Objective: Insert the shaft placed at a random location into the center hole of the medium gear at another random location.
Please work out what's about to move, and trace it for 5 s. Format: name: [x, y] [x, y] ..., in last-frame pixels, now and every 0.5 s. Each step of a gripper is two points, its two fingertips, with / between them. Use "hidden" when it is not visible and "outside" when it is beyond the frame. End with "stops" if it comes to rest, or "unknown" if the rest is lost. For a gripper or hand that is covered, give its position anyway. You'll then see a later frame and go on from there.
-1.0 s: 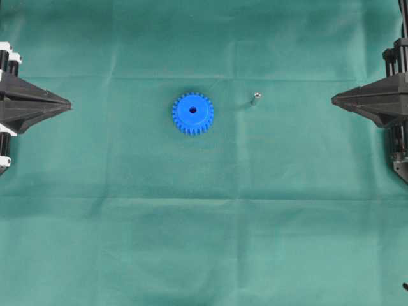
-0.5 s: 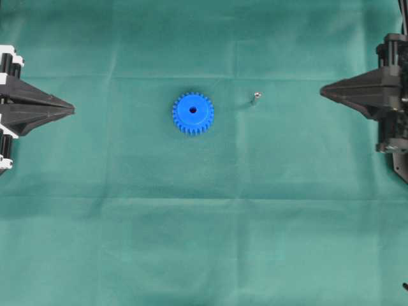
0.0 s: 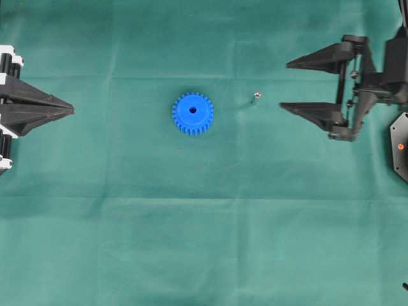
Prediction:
small metal shaft: [256, 99] [256, 99] [256, 98] [256, 98] [256, 96] [254, 91] [252, 87] [230, 92] [199, 98] [194, 100] [192, 104]
right gripper: [286, 65]/[280, 105] [267, 70]/[258, 101] [261, 77]/[254, 100] [255, 83]/[251, 98] [254, 87]/[251, 94] [252, 82]/[249, 90] [250, 78]/[247, 86] [226, 82]/[225, 91] [194, 90]/[192, 99] [189, 92]/[187, 100] [187, 96]/[185, 105]

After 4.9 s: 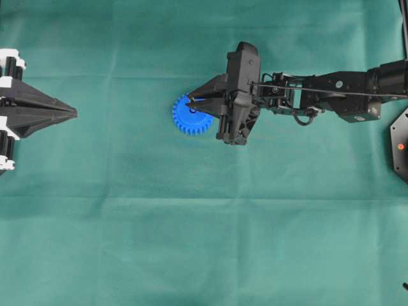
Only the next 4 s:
right gripper: [187, 96]/[186, 105] [187, 96]/[185, 105] [187, 95]/[185, 104] [186, 94]/[184, 102] [186, 96]/[184, 104] [187, 100]/[185, 109] [188, 102]/[186, 111] [188, 100]/[186, 113] [190, 92]/[184, 122]

